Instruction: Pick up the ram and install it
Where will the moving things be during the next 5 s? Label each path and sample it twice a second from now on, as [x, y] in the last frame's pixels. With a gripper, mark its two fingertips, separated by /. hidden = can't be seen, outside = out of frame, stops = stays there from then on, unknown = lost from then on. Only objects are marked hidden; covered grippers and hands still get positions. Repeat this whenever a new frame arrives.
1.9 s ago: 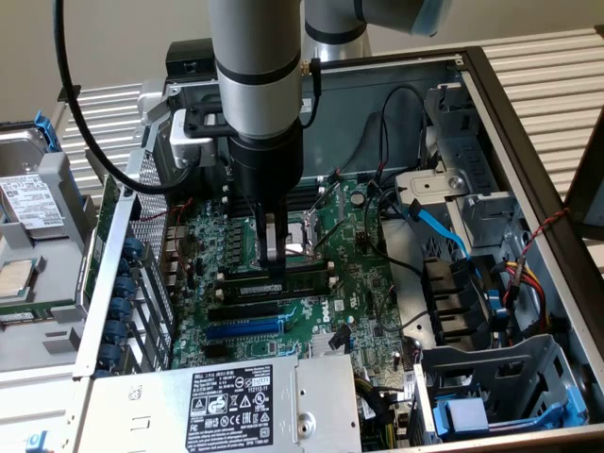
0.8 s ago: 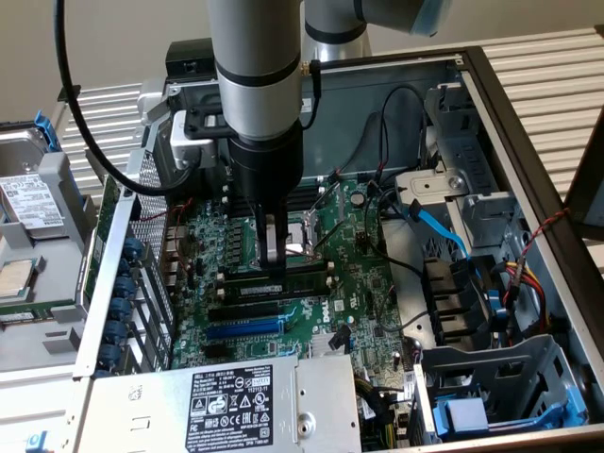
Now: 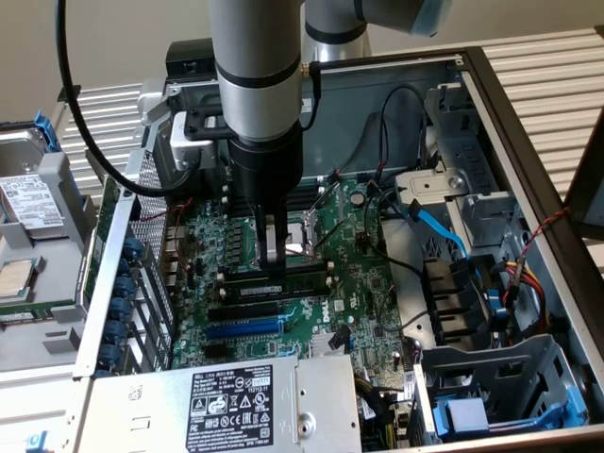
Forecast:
black robot gripper: [277, 277]/[277, 274] [276, 274]/[276, 270] [275, 268]/[275, 265] [275, 265]/[275, 261] stops

